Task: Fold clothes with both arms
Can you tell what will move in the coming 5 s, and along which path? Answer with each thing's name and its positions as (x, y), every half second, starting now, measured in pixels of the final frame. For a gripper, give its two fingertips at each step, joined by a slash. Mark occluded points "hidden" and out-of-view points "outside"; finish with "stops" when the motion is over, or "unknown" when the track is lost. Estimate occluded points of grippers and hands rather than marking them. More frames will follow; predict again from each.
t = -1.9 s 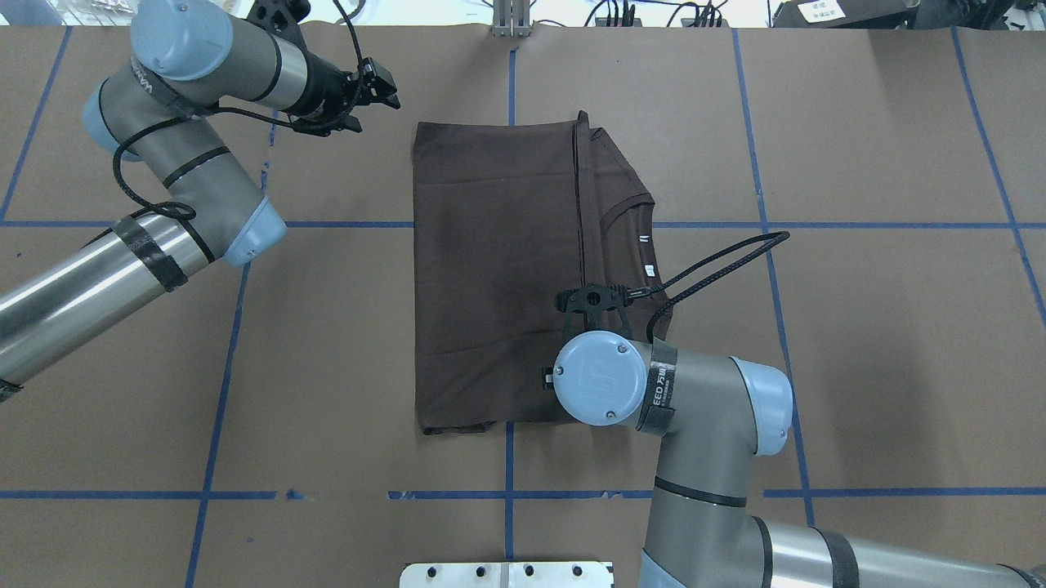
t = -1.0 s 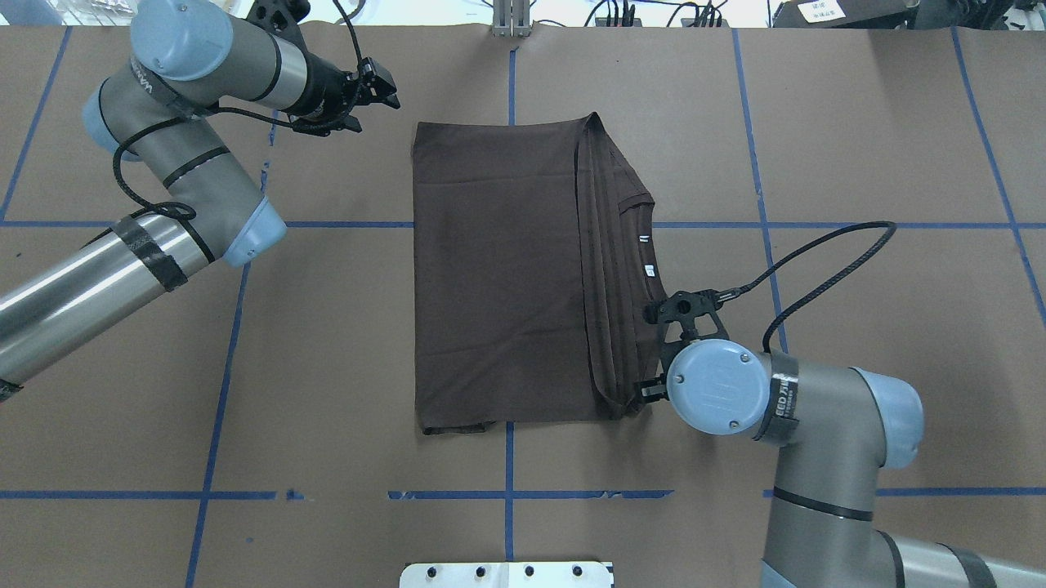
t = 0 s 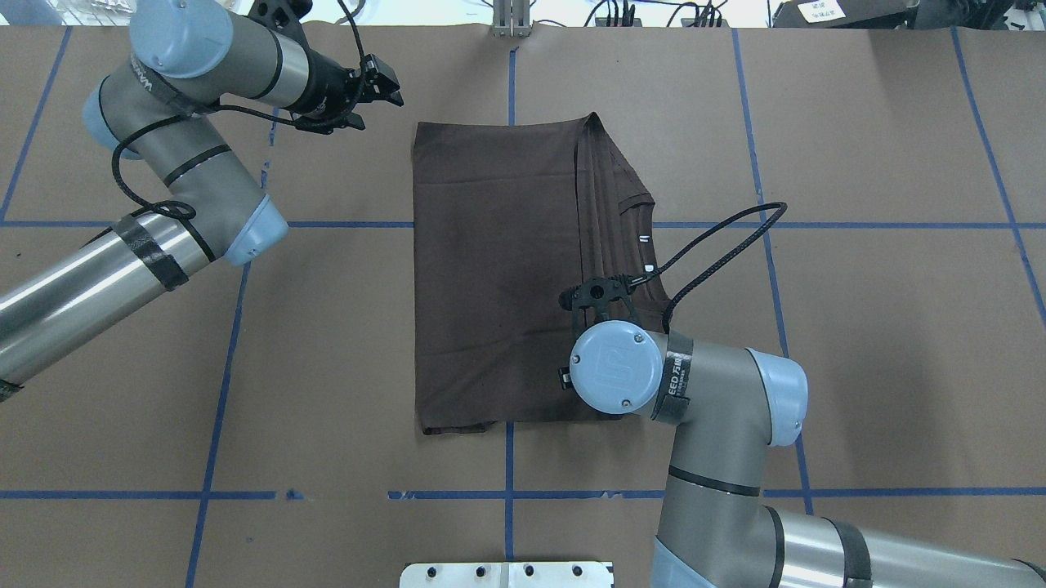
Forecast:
robot's left gripper: (364, 123)/(400, 101) (366, 122)/(402, 99) (369, 120)/(405, 98) (373, 117)/(409, 95) (374, 116)/(410, 93) (378, 118)/(414, 94) (379, 118)/(414, 94) (382, 119)/(417, 94) (397, 148)/(432, 121) (413, 320)/(449, 289) (415, 411)/(452, 380)
robot's right gripper: (589, 374)/(649, 359) (599, 378)/(658, 362) (646, 383)/(706, 364) (618, 388)/(683, 381) (593, 381)/(648, 412) (603, 378)/(641, 412) (613, 376)/(639, 399) (624, 382)/(627, 385) (624, 383)/(627, 385) (626, 391)/(629, 394) (625, 394)/(628, 397)

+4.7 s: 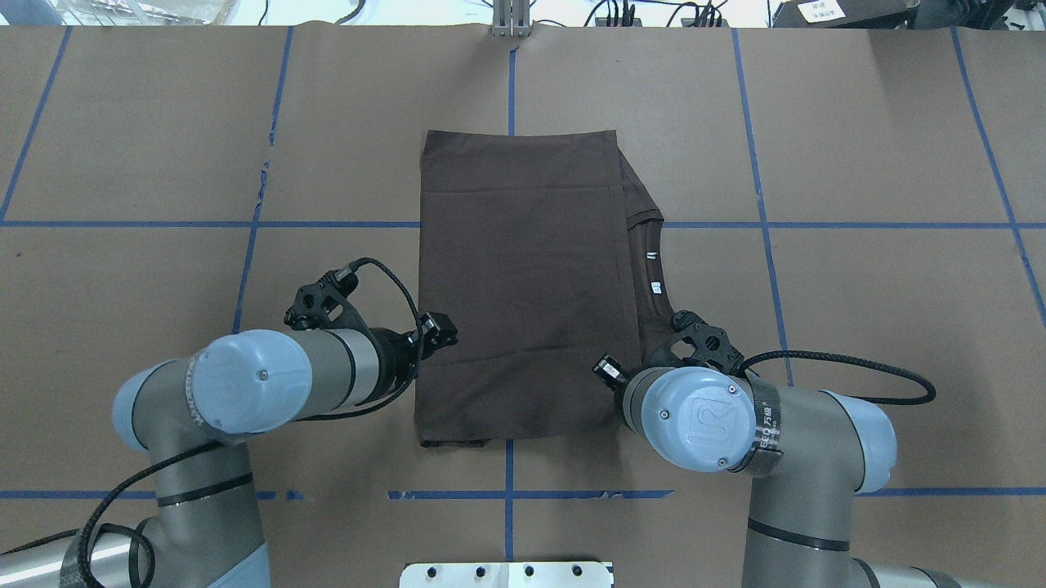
dark brown T-shirt: (534, 287) (534, 287) (534, 287) (534, 288) (535, 303) (537, 336) (537, 329) (536, 297) (527, 287) (518, 275) (518, 271)
robot's left gripper: (416, 368)/(453, 337) (415, 423)/(452, 392) (416, 451)/(450, 425) (433, 446)/(440, 441) (441, 447)/(443, 446) (444, 468)/(446, 467) (438, 401)/(440, 400) (425, 280)/(426, 279) (426, 224)/(427, 224) (378, 167)/(399, 156) (328, 146)/(379, 126)
robot's right gripper: (625, 393)/(629, 396) (625, 394)/(628, 397) (625, 395)/(628, 398) (624, 394)/(628, 397) (624, 396)/(627, 399) (634, 414)/(638, 417) (645, 386)/(648, 389) (608, 278)/(611, 282) (581, 239)/(584, 242) (573, 147)/(600, 167) (601, 115)/(650, 147)

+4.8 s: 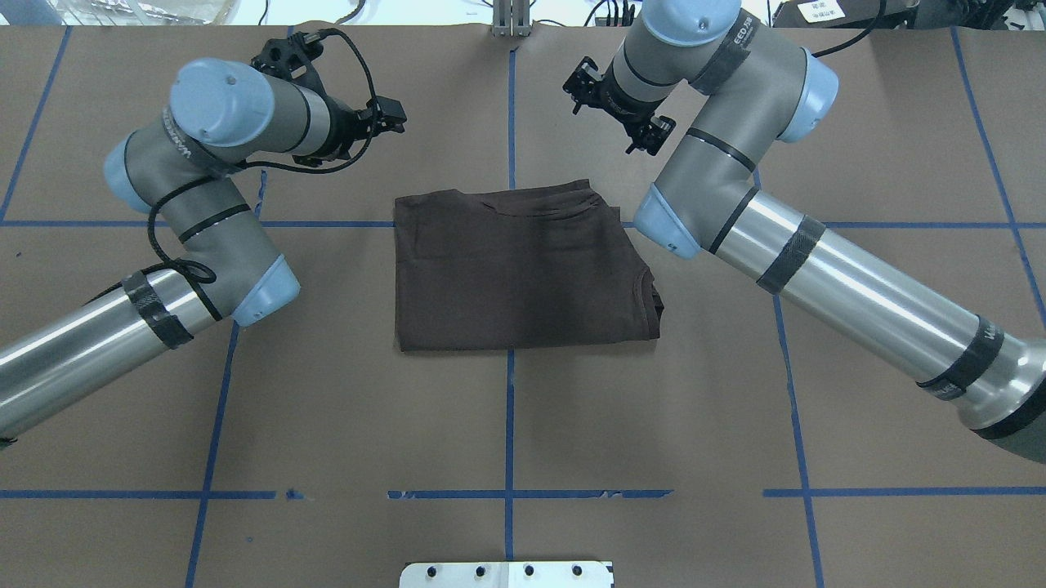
robot's left gripper: (352, 153)/(397, 131) (225, 114)/(280, 109) outside/(47, 70) outside outside outside outside outside outside stops
robot's right gripper: (580, 114)/(628, 149) (710, 105)/(766, 123) (958, 77)/(1021, 75) (1031, 103)/outside (1022, 118)/outside (1024, 121)/outside (1012, 124)/outside stops

